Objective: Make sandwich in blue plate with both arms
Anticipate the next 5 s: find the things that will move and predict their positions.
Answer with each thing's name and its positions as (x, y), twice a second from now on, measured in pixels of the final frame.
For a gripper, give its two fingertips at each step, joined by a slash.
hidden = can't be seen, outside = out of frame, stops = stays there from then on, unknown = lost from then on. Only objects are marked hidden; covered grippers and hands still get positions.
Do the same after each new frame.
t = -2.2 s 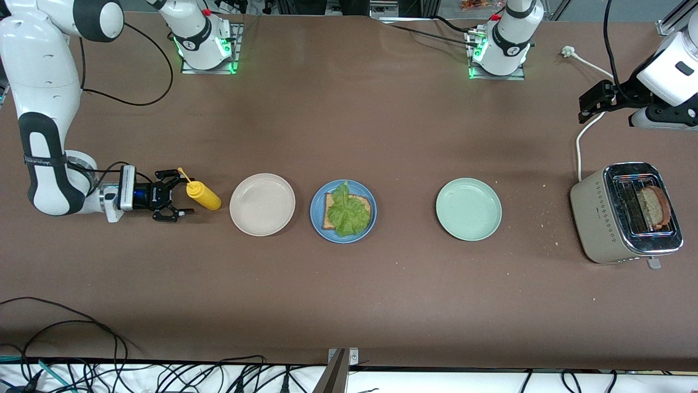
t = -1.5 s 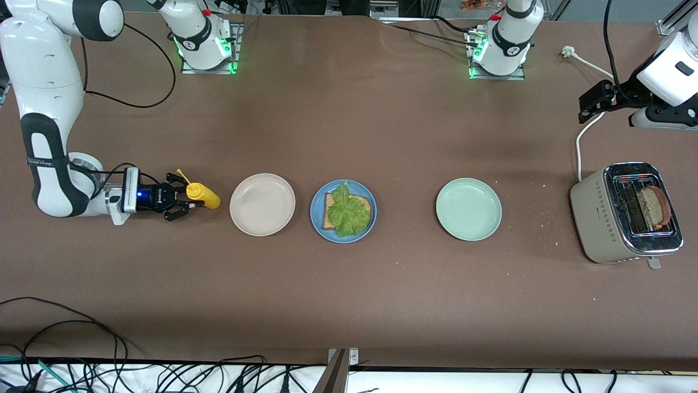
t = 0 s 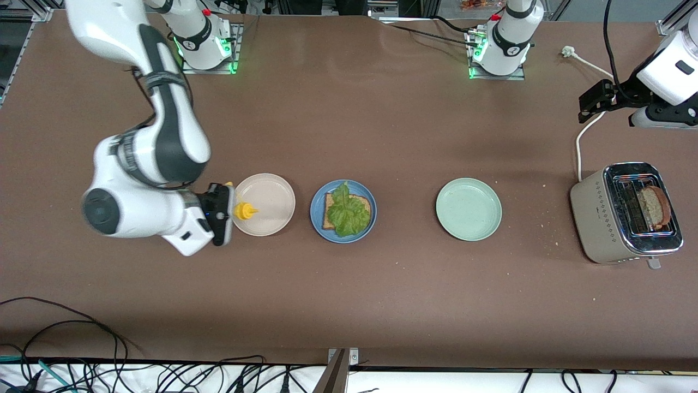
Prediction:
yellow mustard bottle: (244, 211) (242, 198) (266, 192) (267, 193) (264, 196) (258, 186) (217, 184) (194, 186) (201, 187) (207, 187) (207, 188)
robot's left gripper: (582, 118)/(629, 121) (582, 118)/(629, 122) (582, 118)/(629, 122) (582, 118)/(629, 122) (583, 118)/(630, 122) (588, 122)/(634, 124) (609, 159)/(654, 156) (631, 188)/(675, 188) (645, 198)/(686, 195) (653, 203)/(692, 199) (646, 207)/(680, 204)
robot's right gripper: (232, 212)/(232, 211) (260, 204)/(260, 202) (279, 198)/(279, 197) (280, 199)/(281, 198) (276, 202)/(276, 201) (252, 201)/(252, 200) (214, 192)/(214, 190) (194, 186)/(194, 185) (205, 186)/(205, 185) (209, 187)/(208, 186) (213, 191)/(211, 186)

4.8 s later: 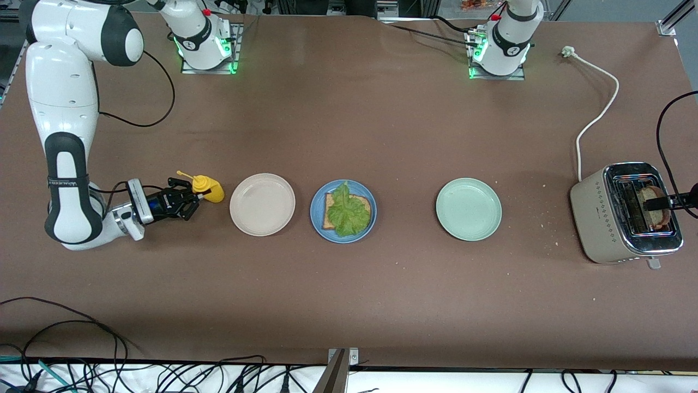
toasted bread slice: (652, 207) (652, 207) (654, 206) (671, 185) (680, 167) (657, 171) (586, 175) (491, 179) (403, 179) (373, 189) (347, 200)
robot's left gripper: (647, 206)/(684, 202) (651, 207)/(670, 205) (659, 205)/(664, 205) outside outside (688, 158)/(693, 159) (608, 166)/(611, 167) (502, 167)/(505, 168) (415, 170)/(417, 170) (359, 183)/(361, 183) (341, 195)/(343, 194)
robot's right gripper: (211, 189)/(209, 186) (212, 196)/(208, 184) (187, 214)/(181, 187) (156, 217)/(150, 187) (135, 209)/(131, 174) (123, 202)/(124, 165) (99, 186)/(115, 151) (76, 142)/(108, 122) (60, 127)/(102, 122) (56, 119)/(98, 121) (55, 126)/(96, 127)

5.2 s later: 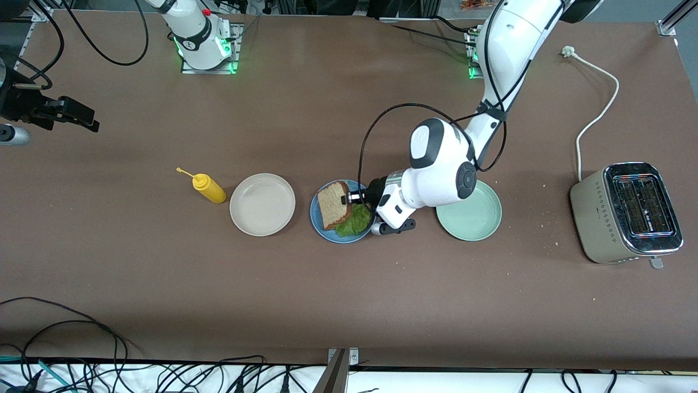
robot's left gripper: (340, 198)/(343, 197) (339, 199)/(342, 199) (344, 210)/(363, 207) (357, 221)/(380, 215) (389, 227)/(410, 219) (445, 196)/(469, 192) (497, 155)/(533, 156) (546, 128)/(591, 126) (577, 122)/(623, 115) (587, 131)/(633, 123) (588, 133)/(632, 125)

